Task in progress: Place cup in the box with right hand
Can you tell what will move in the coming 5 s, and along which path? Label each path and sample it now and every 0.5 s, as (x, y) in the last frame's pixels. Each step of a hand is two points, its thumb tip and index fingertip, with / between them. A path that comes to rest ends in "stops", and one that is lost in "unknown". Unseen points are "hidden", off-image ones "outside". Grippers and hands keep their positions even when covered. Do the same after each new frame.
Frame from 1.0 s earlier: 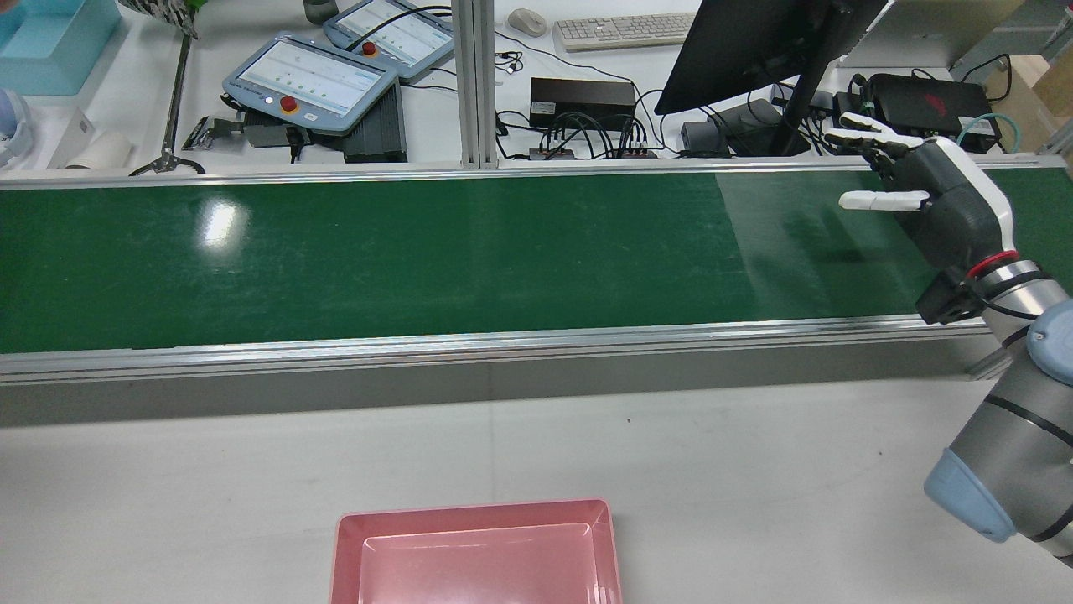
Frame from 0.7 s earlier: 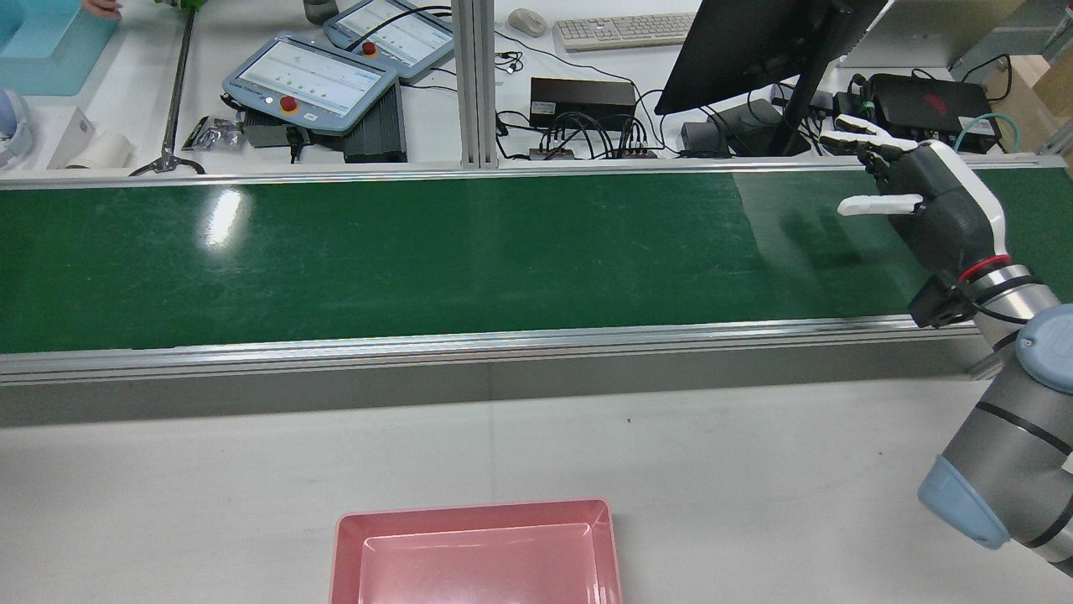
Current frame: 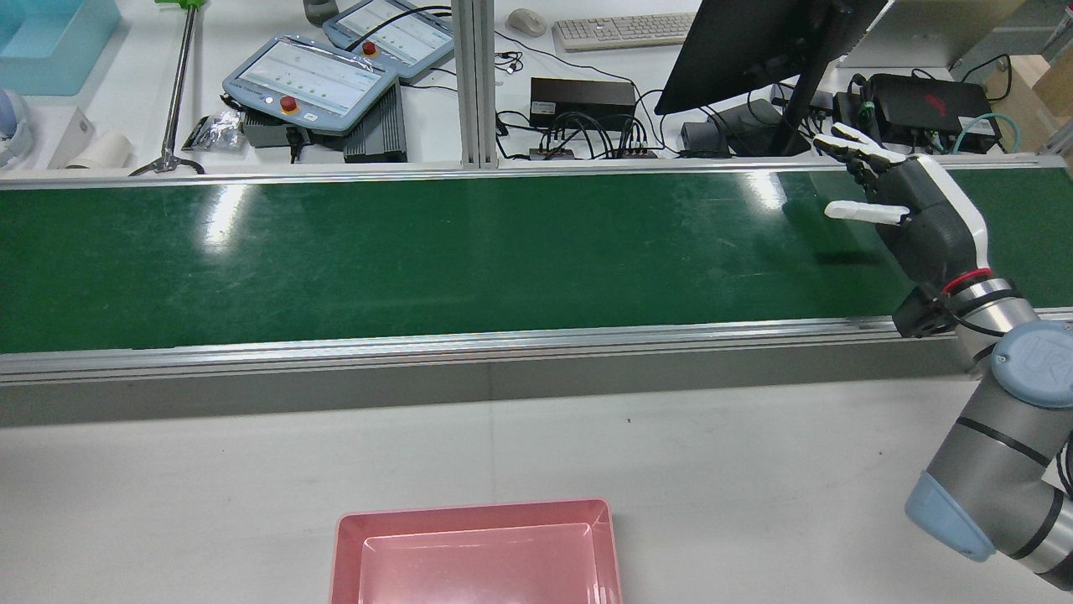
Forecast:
blue plastic cup: hidden (33, 206) (112, 203) (197, 200) (279, 198) (367, 196) (454, 195) (532, 192) (610, 190) (673, 188) (783, 186)
right robot hand: (827, 210)/(815, 139) (801, 201)/(793, 136) (809, 203)/(798, 133) (814, 193)/(801, 130) (806, 185)/(801, 128) (803, 192)/(798, 132) (800, 200)/(794, 137) (797, 201)/(792, 140) (801, 210)/(790, 143) (800, 208)/(788, 144) (791, 211)/(785, 146)

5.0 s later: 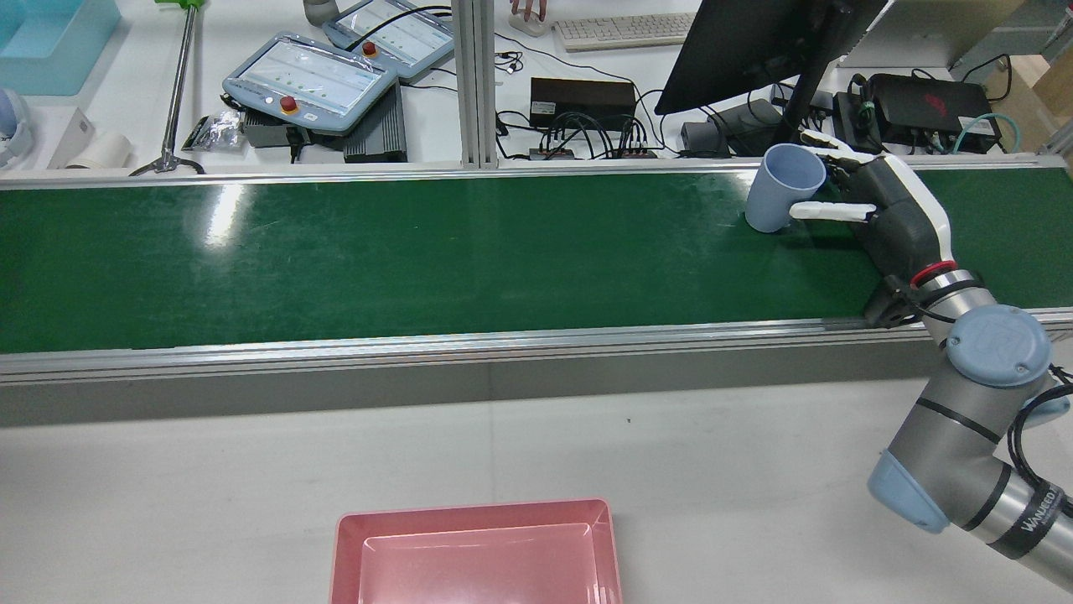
blue plastic cup: (783, 186) (843, 181) (858, 176) (858, 138) (734, 248) (585, 482) (578, 522) (570, 562) (556, 586) (536, 592) (516, 599)
right robot hand: (791, 211)/(785, 146) (807, 201)/(805, 143) (816, 196)/(821, 147) (816, 155)/(807, 104) (693, 288)/(670, 224) (552, 530)/(523, 461) (552, 560)/(511, 461) (553, 589)/(499, 460) (553, 602)/(493, 460) outside outside

